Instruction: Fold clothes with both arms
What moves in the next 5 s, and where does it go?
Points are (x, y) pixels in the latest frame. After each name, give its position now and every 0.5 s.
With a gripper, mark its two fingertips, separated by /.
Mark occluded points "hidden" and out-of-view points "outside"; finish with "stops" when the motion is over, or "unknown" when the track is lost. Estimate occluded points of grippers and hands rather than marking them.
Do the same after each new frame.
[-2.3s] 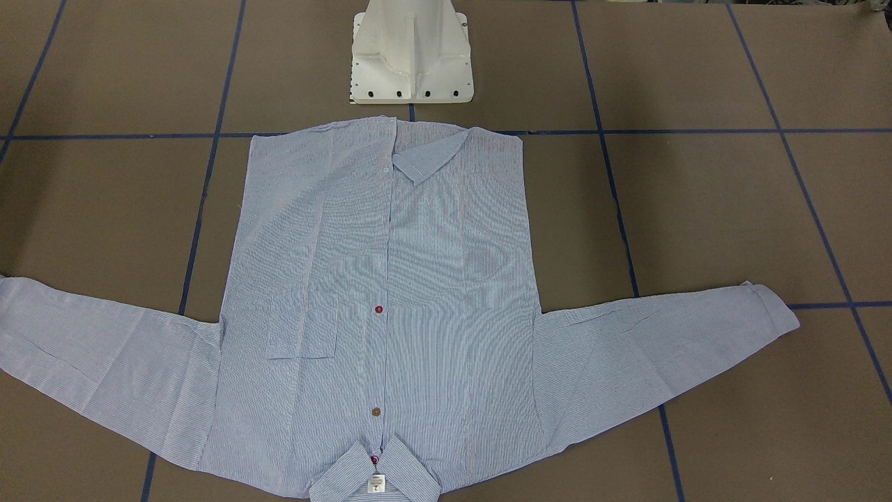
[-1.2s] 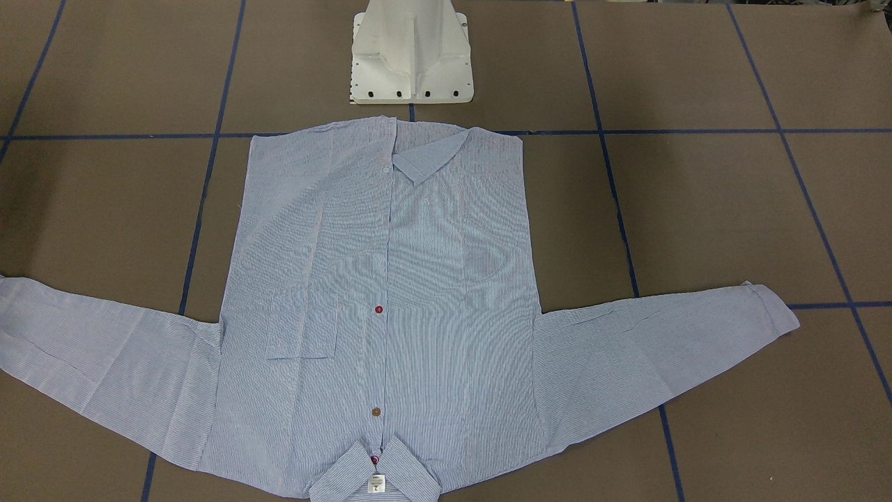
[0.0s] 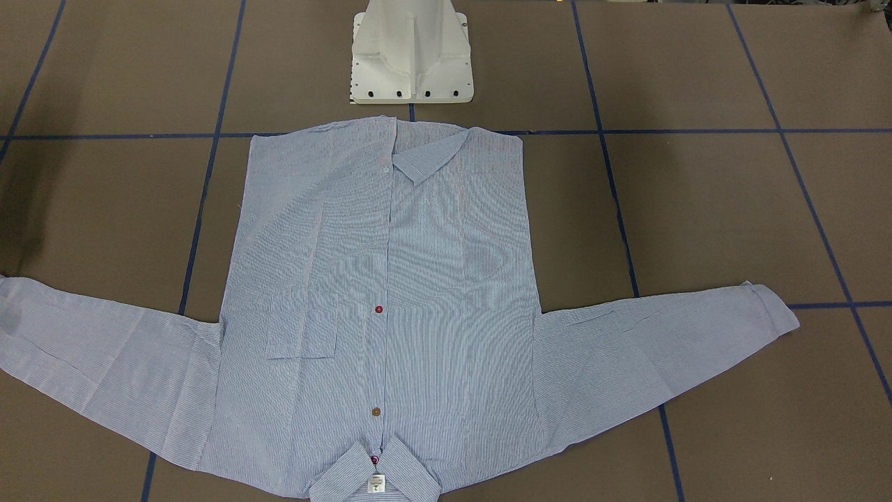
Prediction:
robot's right gripper: outside (6, 281)/outside (1, 282)/outside outside outside outside outside outside outside outside outside

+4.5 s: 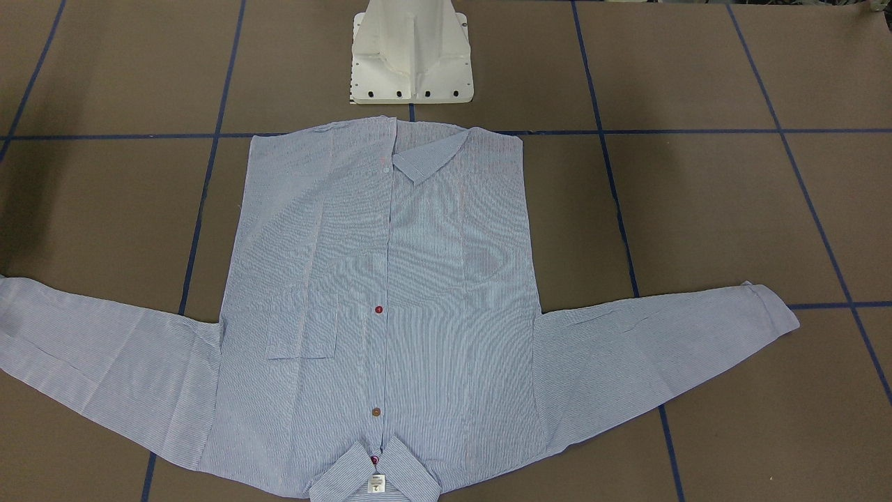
robot's right gripper: outside outside (0, 282)/outside (1, 283)/outside (1, 286)/outside outside outside outside outside (40, 276)/(40, 276) (197, 283)/(196, 283)

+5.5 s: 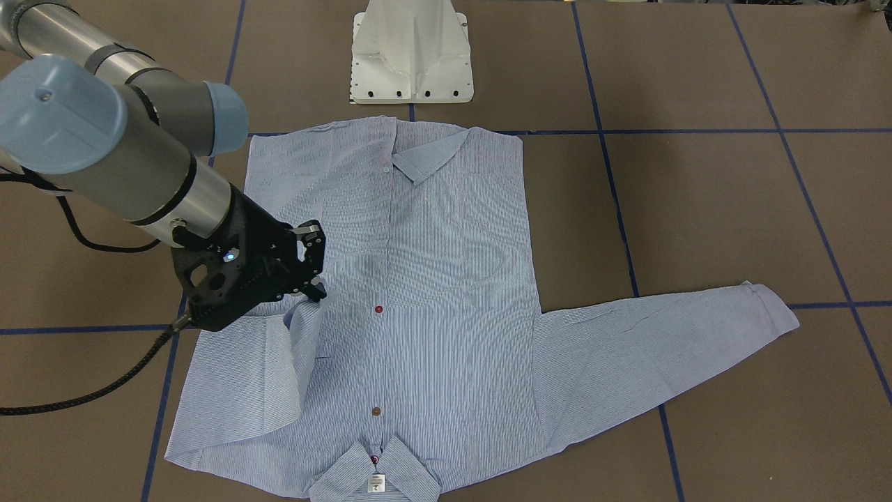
robot's left gripper: outside outside outside outside outside outside/(862, 190) (874, 244)/(830, 246) (839, 300)/(801, 310) (822, 316)/(789, 326) (788, 311)/(762, 320) (787, 307)/(761, 316)
robot's right gripper: (321, 295)/(321, 295) (384, 303)/(384, 304) (440, 306)/(440, 306) (488, 312)/(473, 322) (516, 291)/(467, 320) (418, 278)/(358, 294) (261, 279)/(193, 289) (201, 262)/(129, 272) (199, 260)/(127, 270) (201, 260)/(129, 270) (207, 256)/(135, 266)

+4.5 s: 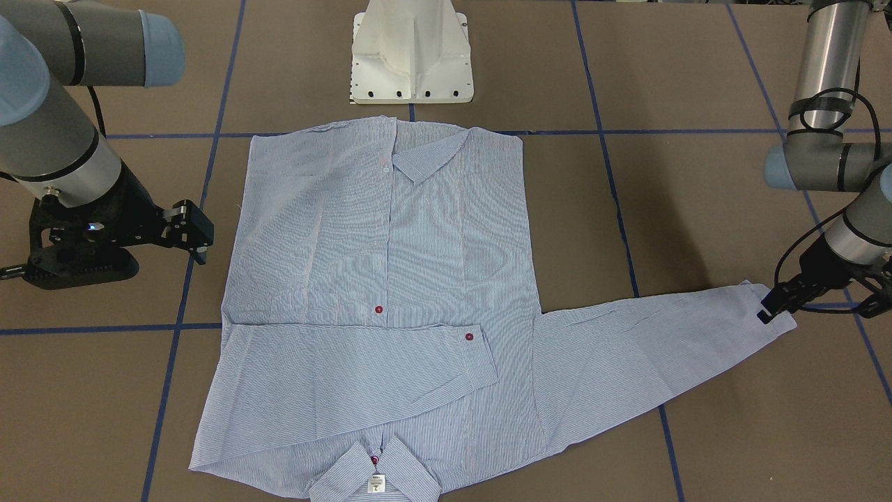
light blue striped shirt: (417, 322) (417, 322) (417, 322) (417, 322) (417, 322) (417, 322) (418, 321) (410, 320) (397, 318) (384, 317) (381, 315)
robot's left gripper: (787, 311)/(762, 320) (787, 307)/(762, 316) (789, 305)/(768, 314) (788, 307)/(771, 313) (782, 309)/(775, 312) (788, 311)/(788, 312) (780, 313)/(780, 313) (687, 317)/(687, 318) (514, 297)/(513, 298) (432, 271)/(431, 271) (408, 257)/(407, 257)
robot's right gripper: (201, 259)/(130, 269) (208, 255)/(136, 265) (216, 251)/(145, 261) (217, 251)/(146, 261) (216, 252)/(146, 261) (214, 251)/(143, 261) (190, 242)/(119, 249) (144, 220)/(73, 226) (97, 214)/(26, 218) (90, 212)/(18, 216) (89, 210)/(18, 214)

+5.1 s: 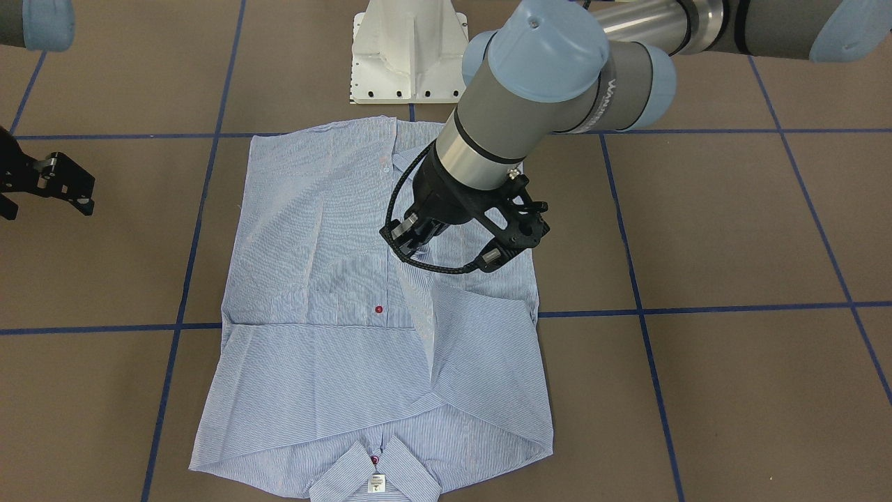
robot's left gripper: (404, 256)/(403, 256) (376, 248)/(376, 249) (353, 272)/(353, 272) (344, 277)/(343, 278) (323, 262)/(321, 262) (335, 249)/(289, 258) (383, 258)/(333, 267) (474, 236)/(423, 238) (562, 193)/(512, 186) (598, 167)/(545, 159) (596, 179)/(542, 170)
robot's right gripper: (88, 210)/(18, 214) (86, 211)/(16, 214) (86, 210)/(15, 213) (85, 210)/(15, 213) (84, 210)/(14, 213) (90, 208)/(21, 213) (96, 204)/(29, 210) (134, 193)/(77, 196) (203, 180)/(154, 181) (243, 166)/(198, 165) (271, 150)/(227, 149)

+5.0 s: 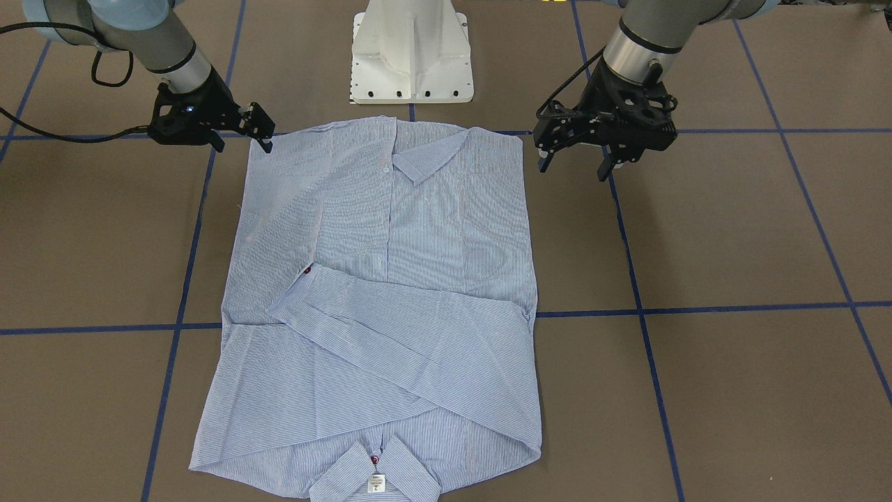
robot's left gripper: (598, 179)/(544, 170) (582, 173)/(529, 165) (580, 173)/(528, 165) (581, 173)/(528, 166) (581, 173)/(528, 165) (581, 173)/(528, 165) (581, 172)/(528, 164) (581, 172)/(529, 164) (560, 161)/(512, 158) (535, 135)/(496, 135) (526, 128)/(494, 130)
robot's right gripper: (269, 151)/(224, 151) (279, 141)/(235, 140) (273, 138)/(232, 136) (270, 141)/(239, 139) (269, 142)/(243, 140) (267, 144)/(244, 142) (264, 142)/(253, 142) (258, 142)/(258, 142) (265, 134)/(264, 134) stops

